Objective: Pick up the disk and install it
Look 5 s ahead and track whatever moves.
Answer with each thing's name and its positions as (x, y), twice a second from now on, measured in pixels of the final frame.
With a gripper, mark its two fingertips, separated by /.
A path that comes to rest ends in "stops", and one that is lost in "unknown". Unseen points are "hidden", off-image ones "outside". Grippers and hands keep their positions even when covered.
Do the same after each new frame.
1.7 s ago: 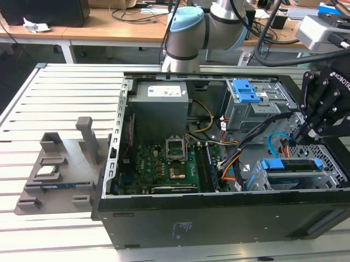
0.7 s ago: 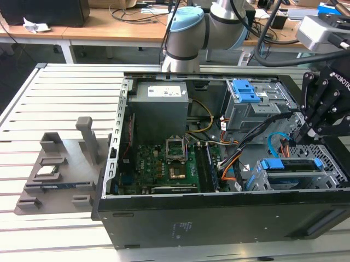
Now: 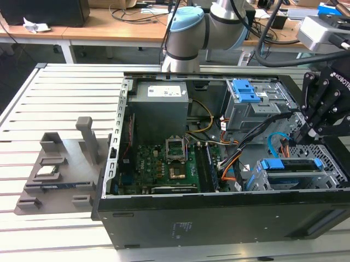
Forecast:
black Robotiq gripper: (290, 140)/(296, 144) (293, 136)/(298, 139) (293, 134)/(298, 138) (290, 135)/(295, 139) (290, 130)/(300, 142) (289, 133)/(298, 144) (289, 135)/(295, 141) (290, 138)/(295, 142) (292, 142)/(297, 146) (294, 147)/(299, 150) (296, 151)/(301, 155)

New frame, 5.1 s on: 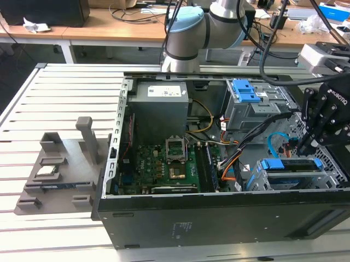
black Robotiq gripper: (296, 152)/(301, 156) (297, 154)/(302, 157) (297, 155)/(302, 159) (298, 157)/(303, 161) (298, 159)/(303, 163) (298, 160)/(303, 163) (297, 161)/(303, 164) (296, 161)/(302, 164) (296, 161)/(301, 165) (296, 160)/(302, 164) (301, 154)/(306, 158)

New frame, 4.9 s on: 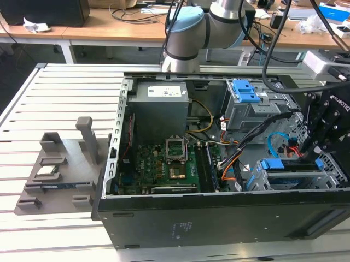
black Robotiq gripper: (300, 156)/(305, 160) (306, 145)/(312, 149) (309, 141)/(314, 145) (309, 141)/(314, 145) (302, 138)/(309, 144) (295, 135)/(303, 144) (289, 135)/(298, 145) (286, 139)/(294, 146) (283, 142)/(290, 148) (281, 146)/(287, 150) (283, 151)/(288, 154)

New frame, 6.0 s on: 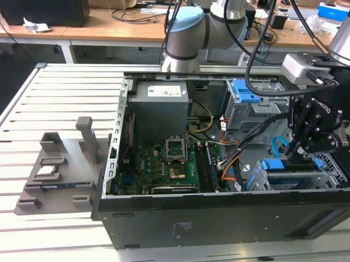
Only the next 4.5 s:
black Robotiq gripper: (286, 159)/(291, 163) (287, 159)/(292, 163) (287, 159)/(293, 163) (288, 158)/(293, 162) (288, 159)/(294, 163) (288, 160)/(293, 164) (287, 161)/(293, 165) (287, 161)/(293, 165) (289, 155)/(296, 162) (292, 147)/(300, 156)

